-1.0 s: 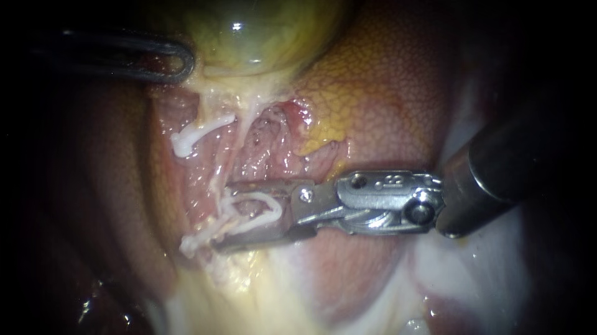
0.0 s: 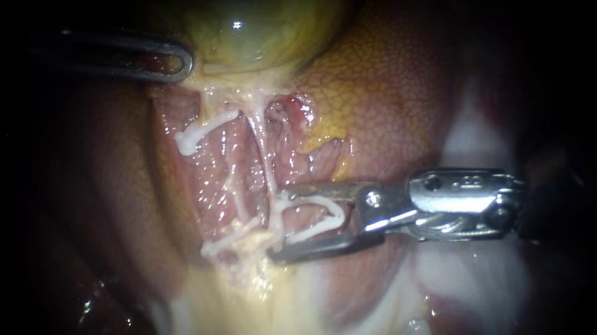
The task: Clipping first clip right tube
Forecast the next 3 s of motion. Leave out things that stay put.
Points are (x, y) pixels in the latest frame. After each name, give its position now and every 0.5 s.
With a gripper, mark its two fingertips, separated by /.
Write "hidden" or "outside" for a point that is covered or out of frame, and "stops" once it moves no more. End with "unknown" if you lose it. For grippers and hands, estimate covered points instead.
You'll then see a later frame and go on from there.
white surgical clip: (314, 215) (321, 206) (307, 195) (290, 199) (282, 215) (274, 232) (274, 233)
right gripper: (279, 195)/(271, 256) (285, 184)/(282, 244) (272, 175)/(271, 229) (250, 181)/(259, 230) (239, 205)/(250, 246) (228, 229)/(242, 263) (228, 235)/(236, 256)

